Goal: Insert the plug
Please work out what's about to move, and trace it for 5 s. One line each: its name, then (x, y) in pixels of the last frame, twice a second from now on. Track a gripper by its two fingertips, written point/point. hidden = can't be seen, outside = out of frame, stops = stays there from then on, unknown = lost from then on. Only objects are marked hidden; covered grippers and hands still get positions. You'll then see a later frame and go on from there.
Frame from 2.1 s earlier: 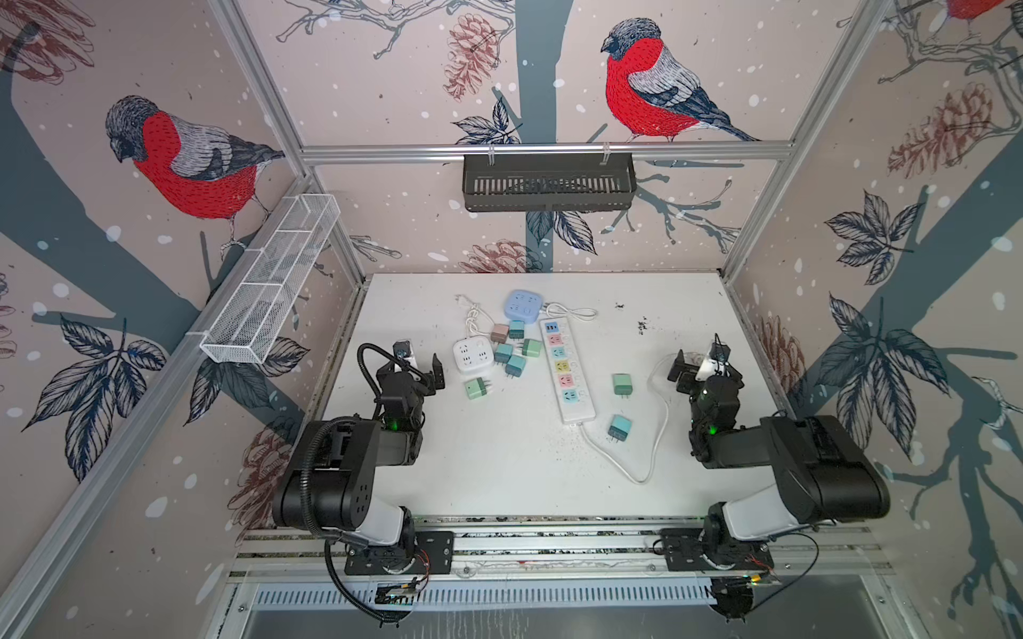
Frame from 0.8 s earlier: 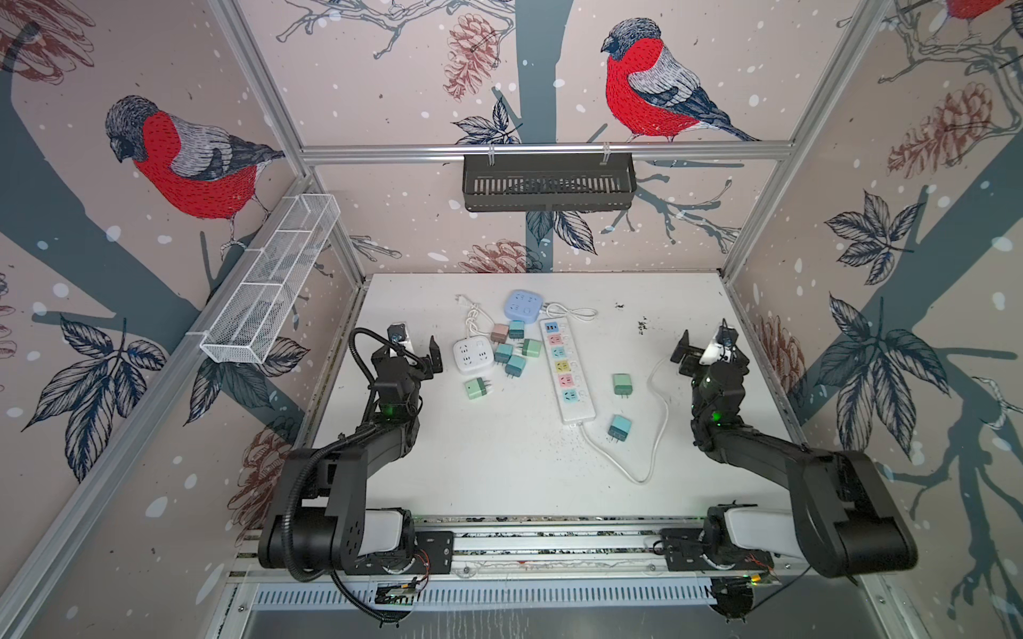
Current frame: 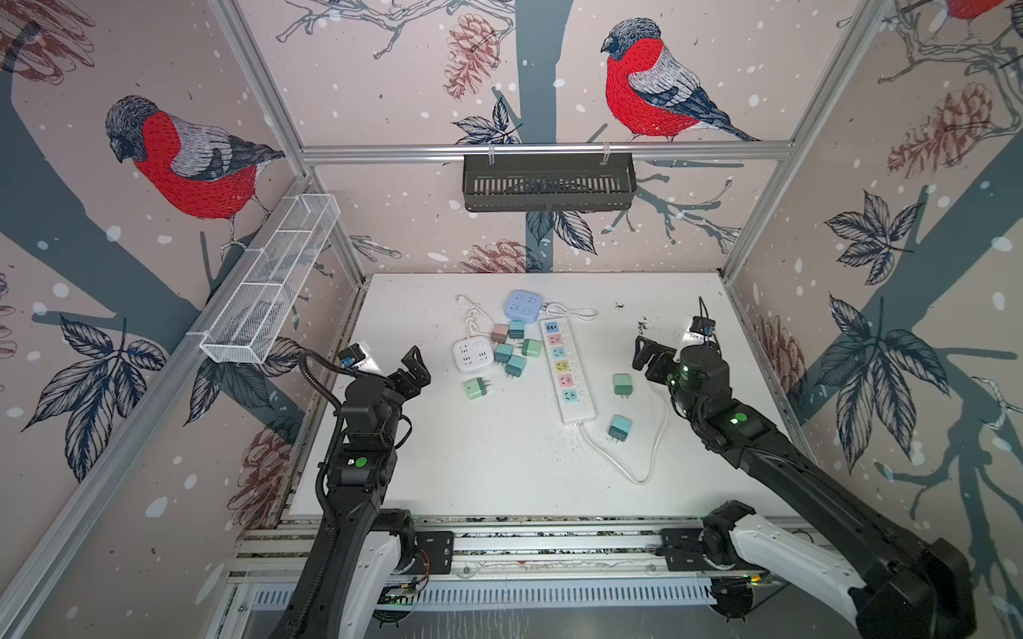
white power strip: (566, 369) (566, 369) (566, 369) (566, 369) (566, 369) (577, 395) (562, 425) (548, 456) (544, 482) stops
robot's left gripper: (380, 366)/(416, 348) (403, 397)/(433, 382) (412, 397)/(443, 384) stops
robot's right gripper: (640, 338)/(679, 350) (598, 346)/(636, 352) (563, 338)/(597, 339) (541, 323)/(574, 322) (542, 341)/(572, 337) (547, 369)/(573, 360) (531, 410)/(553, 392) (504, 451)/(521, 423) (506, 485)/(525, 445) (534, 500)/(562, 462) (550, 504)/(585, 476)

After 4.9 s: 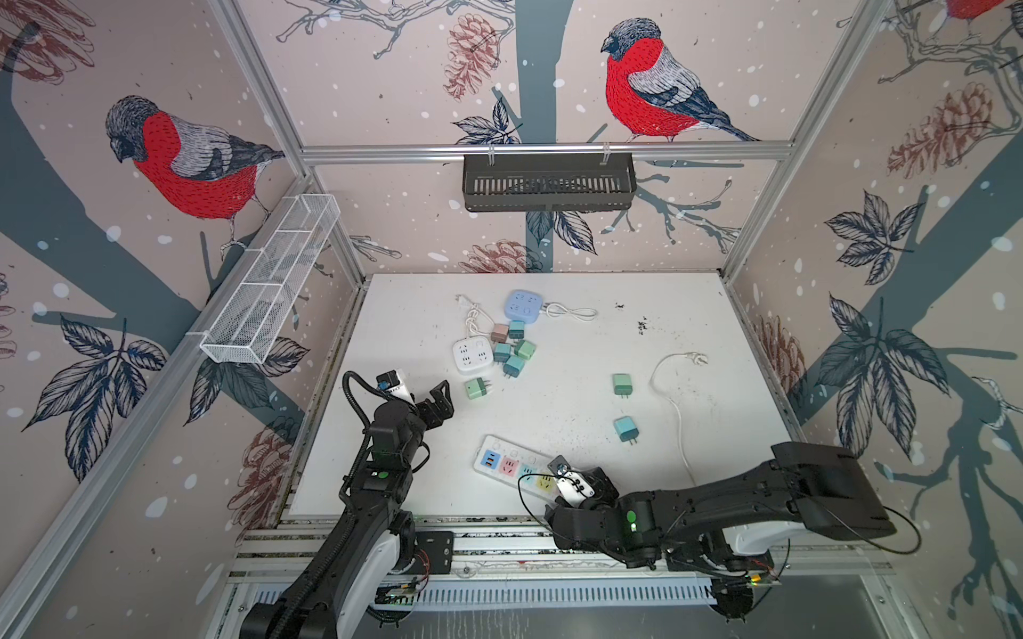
white power strip: (545, 478) (553, 470) (553, 470) (553, 470) (553, 470) (551, 462) stops
robot's right gripper: (547, 507)/(581, 476) (560, 493)/(598, 471) (563, 443)/(587, 439) (565, 497)/(578, 493) (569, 513)/(577, 511) (602, 500)/(610, 500) (602, 475)/(612, 476) (604, 436)/(623, 438) (630, 419)/(655, 425) (615, 429)/(640, 432) (615, 429)/(639, 432)

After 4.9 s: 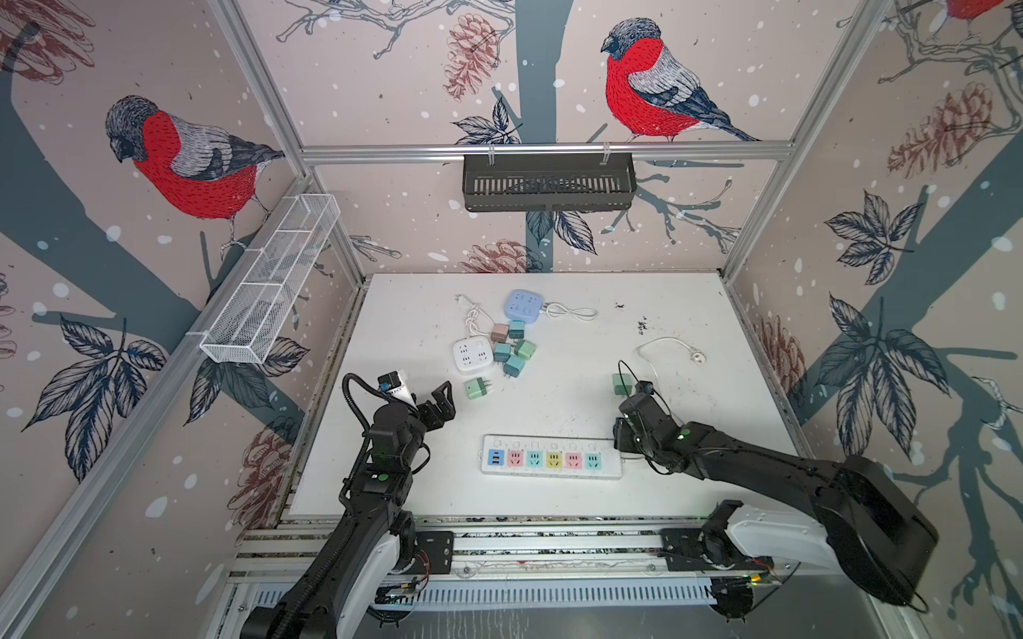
teal cube plug: hidden hidden hidden (600, 386) (594, 388) (582, 410) (575, 409) (572, 409) hidden hidden hidden
robot's left gripper: (415, 395)/(449, 384) (416, 396)/(449, 385) (413, 387)/(446, 372) (433, 360)/(459, 357) (516, 369)/(537, 386) (550, 386)/(568, 412) (573, 401)/(586, 425) (576, 403)/(583, 414) (553, 391)/(562, 402) (553, 413)/(560, 426) (574, 431)/(578, 445)
robot's right gripper: (614, 430)/(638, 432) (619, 430)/(637, 432) (613, 406)/(630, 408) (588, 392)/(606, 387) (586, 392)/(604, 381) (576, 419)/(590, 400) (567, 421)/(579, 401) (565, 418)/(578, 399) (585, 420)/(624, 384) (654, 384)/(698, 382) (692, 375)/(731, 389)

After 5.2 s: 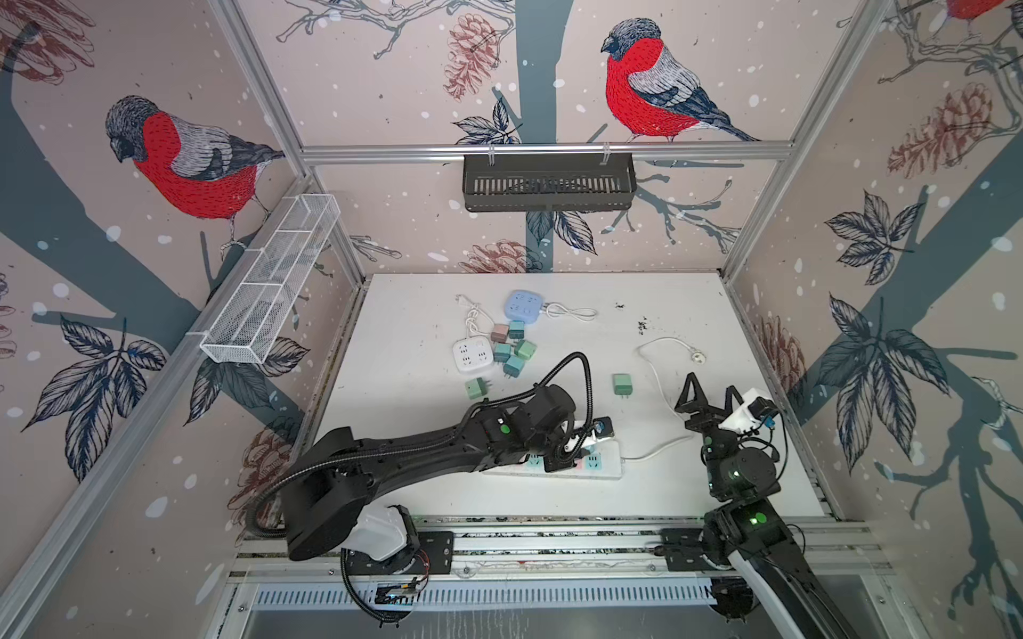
robot's left gripper: (586, 439)/(588, 453) (597, 450)/(598, 463) (597, 452)/(598, 465) (597, 451)/(599, 465) (597, 451)/(599, 464) (607, 448)/(609, 461) (587, 424)/(595, 473) (503, 384)/(539, 414) (436, 398)/(479, 399) (405, 396)/(444, 383) (409, 409)/(445, 390)
robot's right gripper: (691, 374)/(729, 387) (685, 375)/(722, 387) (681, 375)/(718, 386) (680, 375)/(717, 385) (683, 374)/(718, 387) (689, 349)/(708, 362) (673, 340)/(686, 354) (633, 346)/(658, 351) (565, 364)/(599, 362) (540, 357)/(572, 355) (519, 347)/(547, 344)

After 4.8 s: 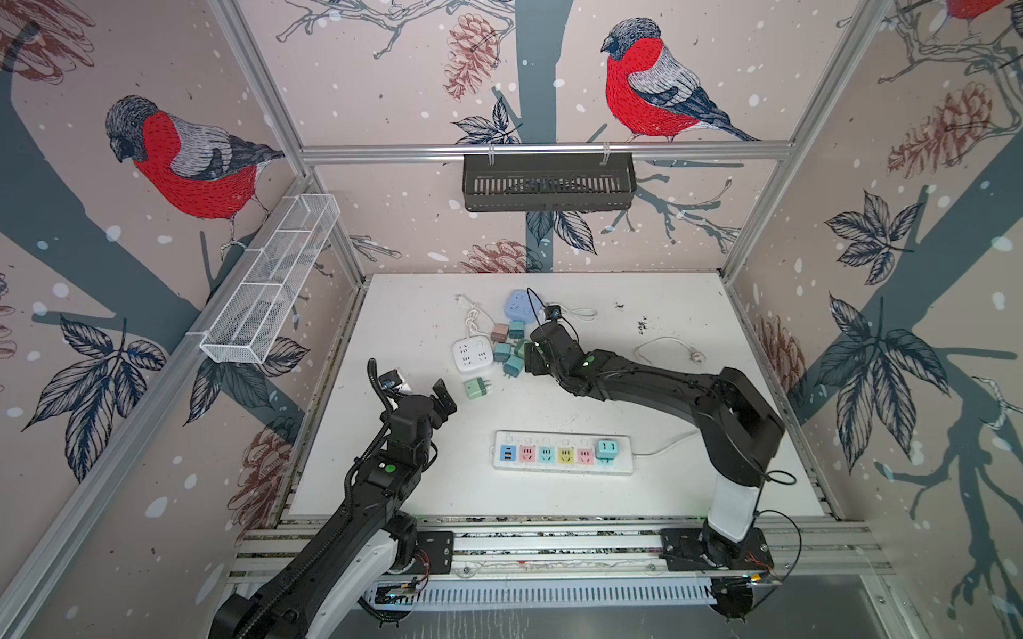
robot's right gripper: (527, 350)/(557, 347) (509, 342)/(537, 340) (513, 346)/(540, 343) (511, 340)/(537, 338) (524, 347)/(551, 346) (517, 336)/(546, 336) (515, 341)/(543, 341) (520, 342)/(546, 342) (501, 353)/(530, 351) (500, 364)/(524, 361) (502, 367)/(525, 364)

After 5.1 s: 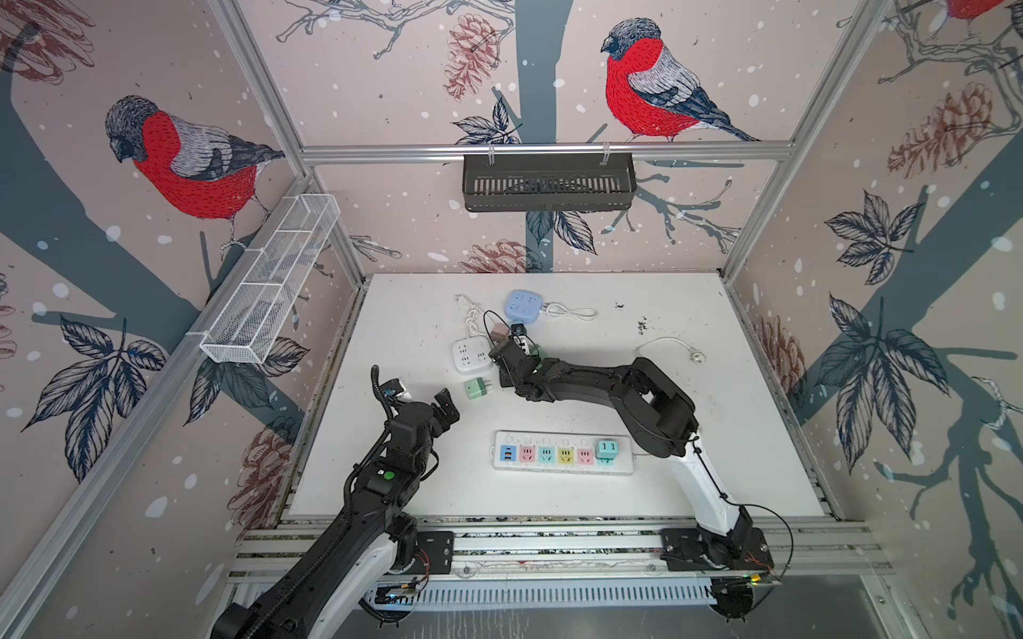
robot's left gripper: (411, 410)/(446, 391) (411, 410)/(446, 391) (411, 410)/(446, 392) (411, 408)/(446, 391) (420, 393)/(457, 382) (443, 380)/(474, 377) (469, 380)/(493, 384) (499, 386)/(519, 395) (514, 390)/(533, 401) (530, 395)/(547, 408) (551, 402)/(556, 407)
robot's right gripper: (503, 367)/(524, 365) (505, 373)/(521, 371) (513, 392)/(528, 387) (516, 404)/(530, 396) (519, 393)/(533, 385) (519, 383)/(533, 373) (515, 390)/(527, 374) (536, 402)/(546, 383) (544, 409)/(553, 389) (542, 415)/(550, 393) (536, 417)/(543, 395)

